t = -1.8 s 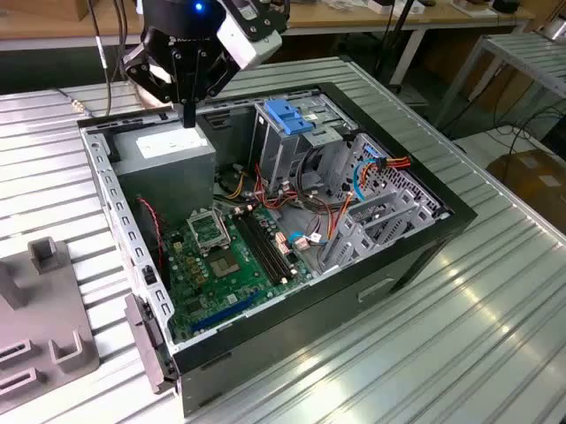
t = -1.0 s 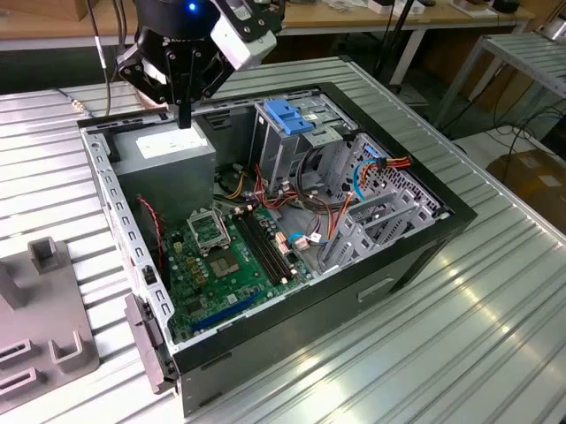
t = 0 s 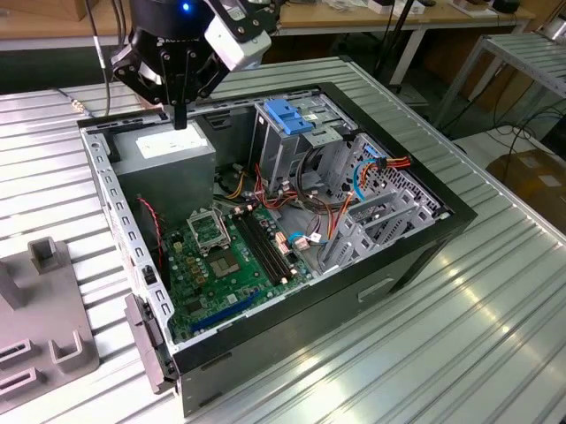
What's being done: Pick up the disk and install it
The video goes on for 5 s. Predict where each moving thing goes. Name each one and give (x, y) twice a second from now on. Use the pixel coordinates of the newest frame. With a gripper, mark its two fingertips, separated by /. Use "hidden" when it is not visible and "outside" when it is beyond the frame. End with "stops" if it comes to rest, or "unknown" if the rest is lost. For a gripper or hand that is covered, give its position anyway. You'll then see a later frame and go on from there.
gripper: (182, 128)/(182, 128) (180, 129)/(180, 129) (177, 129)/(177, 129) (175, 130)/(175, 130) (172, 130)/(172, 130) (170, 131)/(170, 131) (167, 131)/(167, 131) (165, 132)/(165, 132) (163, 132)/(163, 132) (161, 133)/(161, 133) (158, 133)/(158, 133)

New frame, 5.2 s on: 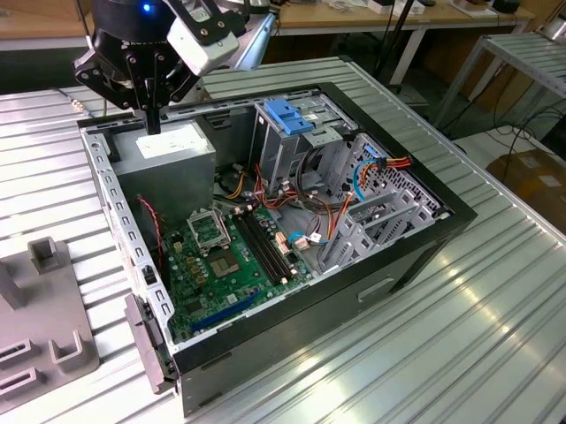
gripper: (157, 133)/(157, 133) (153, 134)/(153, 134) (148, 135)/(148, 135) (145, 136)/(145, 136) (142, 137)/(142, 137) (139, 137)/(138, 137) (136, 138)/(135, 138) (133, 138)/(132, 138) (128, 139)/(128, 139) (125, 140)/(125, 140) (121, 141)/(121, 141)

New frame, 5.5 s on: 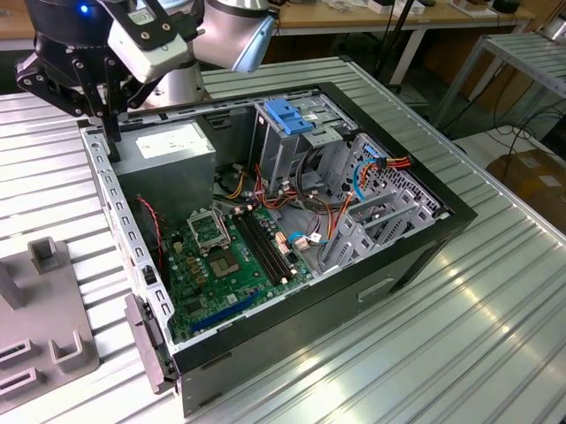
gripper: (118, 142)/(118, 142) (114, 142)/(114, 142) (108, 144)/(107, 144) (101, 145)/(101, 145) (96, 146)/(96, 146) (91, 147)/(91, 147) (85, 148)/(85, 148) (78, 150)/(78, 150) (72, 151)/(72, 151) (66, 152)/(66, 152) (60, 153)/(60, 154)

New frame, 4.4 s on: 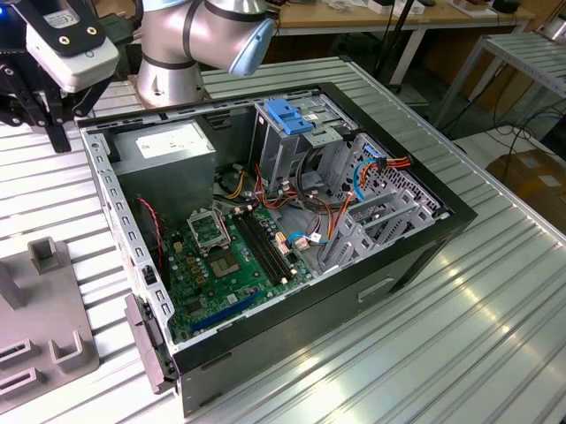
gripper: (67, 152)/(67, 152) (61, 153)/(61, 153) (55, 155)/(55, 155) (49, 156)/(48, 156) (43, 157)/(42, 157) (33, 159)/(32, 159) (16, 159)/(16, 159) (1, 157)/(1, 157) outside outside outside

